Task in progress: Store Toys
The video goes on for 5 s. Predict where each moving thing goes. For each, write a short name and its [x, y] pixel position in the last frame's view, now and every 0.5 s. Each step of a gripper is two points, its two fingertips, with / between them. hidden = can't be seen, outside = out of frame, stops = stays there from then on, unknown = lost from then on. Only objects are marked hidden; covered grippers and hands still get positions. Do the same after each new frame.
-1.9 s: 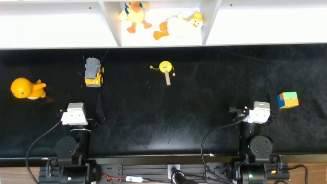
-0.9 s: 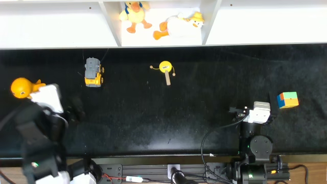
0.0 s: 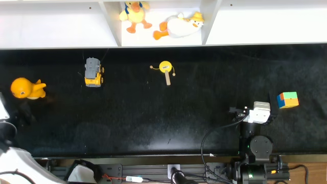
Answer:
orange rubber duck toy: [28, 89] [28, 89] [29, 84] [32, 66] [19, 46] [20, 39] [25, 34] [28, 32] [29, 30] stops
robot's left gripper: outside/[26, 101] [6, 93]/[33, 87] [21, 83]/[26, 83] [22, 69]/[26, 68] [1, 49]/[6, 48] [12, 38]/[17, 37] [14, 35]/[20, 33] [16, 32]/[24, 31] [18, 31]/[25, 29] [15, 29]/[30, 26] [12, 35]/[39, 28]

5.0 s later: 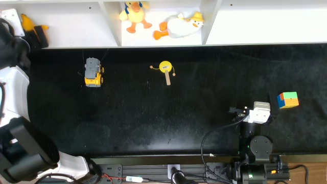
grey and yellow toy truck: [93, 73] [93, 73] [93, 73] [93, 73] [93, 73] [87, 52] [89, 26] stops
robot's left gripper: [12, 35]/[39, 28] [47, 68]/[74, 65] [80, 70]/[105, 72] [90, 72]/[102, 73] [86, 73]/[98, 74] [79, 51]/[93, 51] [82, 25]/[94, 25] [77, 42]/[103, 43] [64, 85]/[94, 84] [65, 96]/[94, 94] [65, 96]/[94, 94]

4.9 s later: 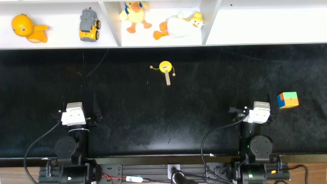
robot's right gripper: [238, 90]/[268, 93] [238, 90]/[268, 93] [213, 101]/[239, 97] [167, 98]/[191, 96] [158, 82]/[180, 82] [162, 82]/[178, 82] [169, 82]/[174, 82] [207, 92]/[210, 93] [230, 73]/[233, 73] [229, 40]/[232, 40] [229, 40]/[232, 39]

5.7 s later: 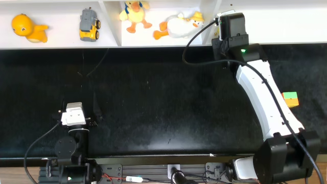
yellow rattle drum: [224, 34] hidden hidden hidden [230, 24] stops
robot's right gripper: [227, 41]/[230, 41] [221, 53]/[224, 52] [243, 43]/[247, 42] [238, 32]/[241, 31] [229, 27]/[240, 26] [236, 57]/[265, 55] [238, 82]/[268, 82] [275, 92]/[302, 101] [269, 101]/[293, 101] [276, 104]/[301, 106] [281, 102]/[307, 104]

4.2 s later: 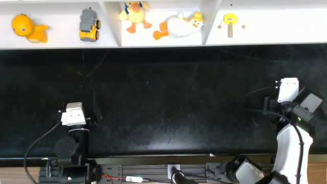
multicoloured puzzle cube: hidden hidden hidden [289, 92] [292, 71] [295, 50] [292, 38] [286, 32] [279, 26] stops
robot's right gripper: [270, 101]/[295, 100] [281, 107]/[307, 110] [283, 98]/[309, 99] [281, 103]/[304, 103] [286, 102]/[299, 102] [283, 66]/[298, 66] [281, 29]/[296, 29] [272, 26]/[298, 25] [250, 65]/[278, 64] [222, 87]/[249, 85] [223, 93]/[251, 91]

